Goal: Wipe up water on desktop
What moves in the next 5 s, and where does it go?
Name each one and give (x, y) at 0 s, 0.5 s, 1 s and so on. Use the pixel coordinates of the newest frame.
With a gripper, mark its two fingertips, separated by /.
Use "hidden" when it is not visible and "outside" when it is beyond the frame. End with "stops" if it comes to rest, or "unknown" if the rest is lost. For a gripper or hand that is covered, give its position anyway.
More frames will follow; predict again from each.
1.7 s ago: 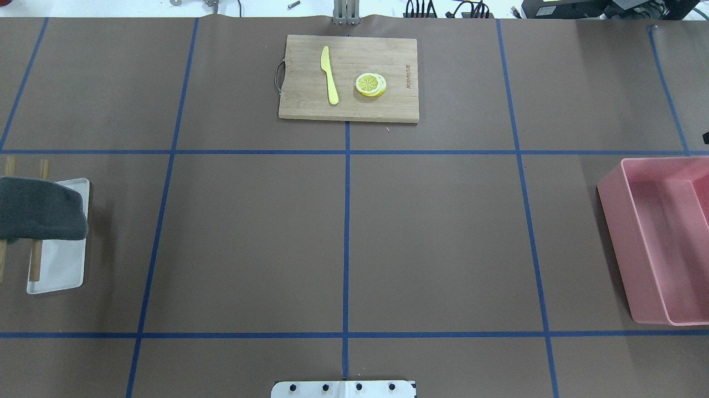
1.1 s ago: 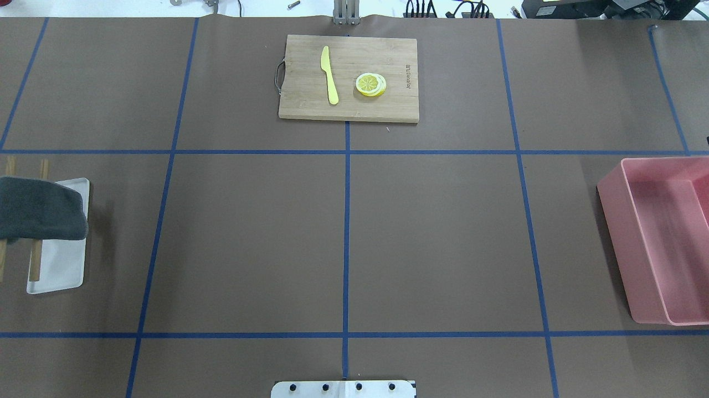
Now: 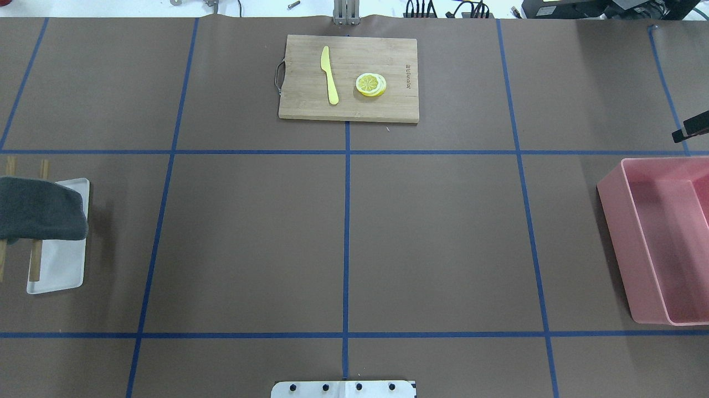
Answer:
dark grey cloth: (40, 209) (40, 209) (40, 209) (40, 209) (40, 209) (40, 209) (40, 209) (39, 207) (39, 206) (160, 168) (255, 144)
robot's left gripper: outside outside outside/(9, 190) outside/(10, 194) outside/(9, 195) outside/(9, 196) outside/(7, 196) (1, 198)/(2, 198) (25, 187)/(25, 187) (134, 118)/(134, 117) (254, 119)/(255, 118)
robot's right gripper: (674, 138)/outside (646, 135)/(682, 129) (618, 139)/(653, 131) (612, 142)/(646, 133) (611, 143)/(645, 134) (612, 143)/(646, 134) (611, 143)/(645, 134) (609, 140)/(643, 132) (584, 125)/(617, 117) (505, 120)/(539, 115) (406, 143)/(445, 137)

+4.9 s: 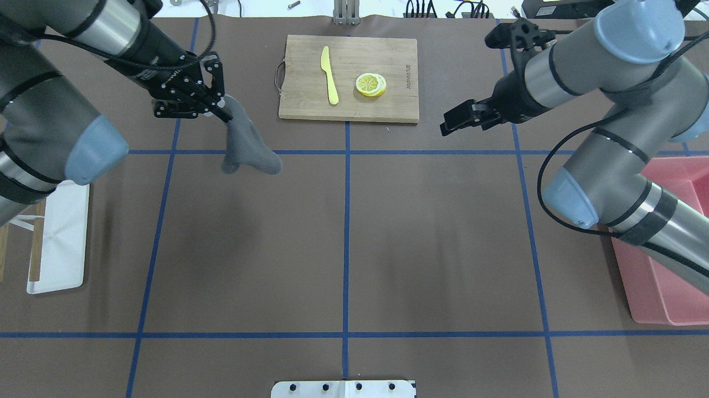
dark grey cloth: (246, 142) (279, 151) (311, 160) (341, 168) (351, 169) (348, 169) (352, 168) (428, 206) (492, 237) (505, 247) (488, 253)
robot's left gripper: (228, 117)/(229, 117) (295, 113)/(295, 113) (317, 120)/(317, 120) (336, 139)/(336, 139) (345, 150)/(345, 150) (344, 153)/(344, 152) (320, 145)/(340, 125) (238, 94)/(274, 56) (191, 89)/(227, 56) (173, 85)/(208, 52) (167, 83)/(203, 51)
robot's right gripper: (438, 132)/(476, 127) (345, 178)/(389, 167) (327, 191)/(371, 172) (324, 186)/(368, 166) (320, 190)/(360, 172) (332, 183)/(338, 180) (347, 183)/(350, 182) (419, 220)/(422, 219) (496, 244)/(499, 244) (488, 258)/(491, 258) (401, 276)/(404, 276)

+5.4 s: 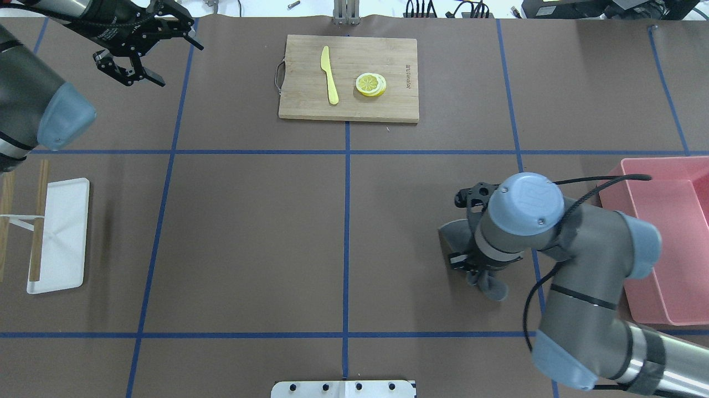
dark grey cloth: (473, 258) (502, 258) (413, 275) (460, 264) (572, 236) (676, 207) (700, 213) (694, 233) (678, 259) stops
robot's left gripper: (163, 81)/(199, 48) (147, 79)/(182, 46) (79, 87)/(117, 66) outside/(29, 82) outside/(12, 82) outside outside outside outside outside outside
robot's right gripper: (472, 270)/(474, 270) (507, 270)/(510, 270) (407, 286)/(410, 285) (457, 278)/(460, 278) (566, 247)/(569, 247) outside outside outside outside outside outside

